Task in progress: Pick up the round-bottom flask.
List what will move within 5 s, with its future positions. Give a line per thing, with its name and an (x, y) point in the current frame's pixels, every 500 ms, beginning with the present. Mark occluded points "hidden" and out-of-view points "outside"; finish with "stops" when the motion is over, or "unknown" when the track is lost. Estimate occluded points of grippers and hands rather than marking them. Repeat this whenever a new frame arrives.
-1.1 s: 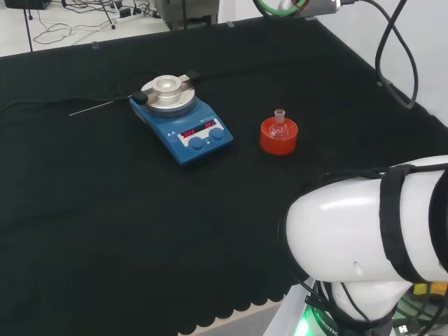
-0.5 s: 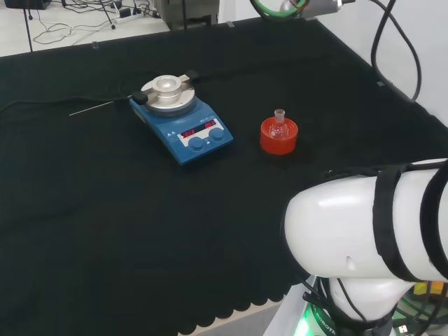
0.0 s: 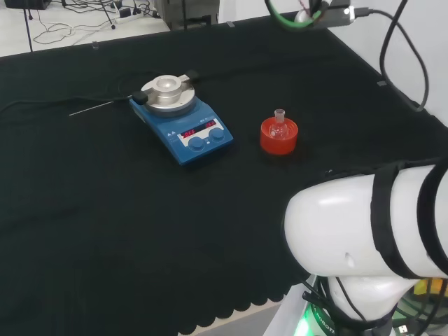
robot's hand: outside outside (280, 22) (284, 48) (284, 79) (286, 94) (286, 103) (286, 107) (287, 110) (283, 111) (283, 113)

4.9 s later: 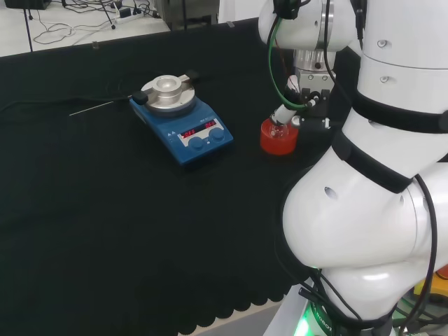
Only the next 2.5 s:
small glass round-bottom flask: (279, 127) (279, 127) (279, 127) (280, 125) (283, 111) (283, 99)
robot's hand: (283, 113) (281, 116) (282, 118) (283, 117) (287, 106) (284, 83)

